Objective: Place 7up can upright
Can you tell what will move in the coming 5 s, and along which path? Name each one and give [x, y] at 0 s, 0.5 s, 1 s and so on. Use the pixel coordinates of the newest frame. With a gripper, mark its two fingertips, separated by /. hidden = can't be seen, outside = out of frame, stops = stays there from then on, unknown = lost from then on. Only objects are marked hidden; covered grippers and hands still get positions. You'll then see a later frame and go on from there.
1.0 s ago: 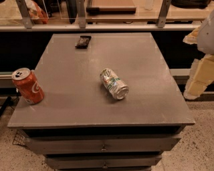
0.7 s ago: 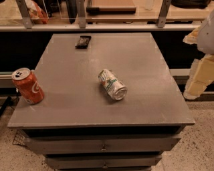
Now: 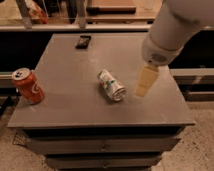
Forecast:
silver and green 7up can: [112, 85] [115, 84] [114, 84] [112, 85] [112, 85] [112, 83] [112, 81] [112, 75] [110, 61] [111, 50] [116, 49]
robot gripper: [138, 97]/[149, 48] [105, 94]/[119, 48] [85, 87]/[108, 46] [86, 78]/[128, 56] [89, 79]/[135, 68] [93, 80]/[129, 69] [96, 81]/[123, 69] [97, 76]/[117, 65] [93, 62]/[113, 52] [95, 47]/[110, 37] [101, 42]/[111, 32]

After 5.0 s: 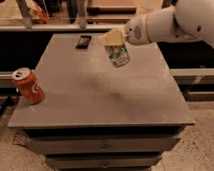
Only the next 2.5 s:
silver and green 7up can: [116, 49] [127, 56] [137, 62] [140, 65] [143, 68] [145, 70]
robot gripper: [101, 42]/[111, 32] [113, 53]/[123, 39] [125, 62]/[132, 46] [129, 65]/[136, 49] [132, 68]/[139, 52] [135, 70]/[141, 54]

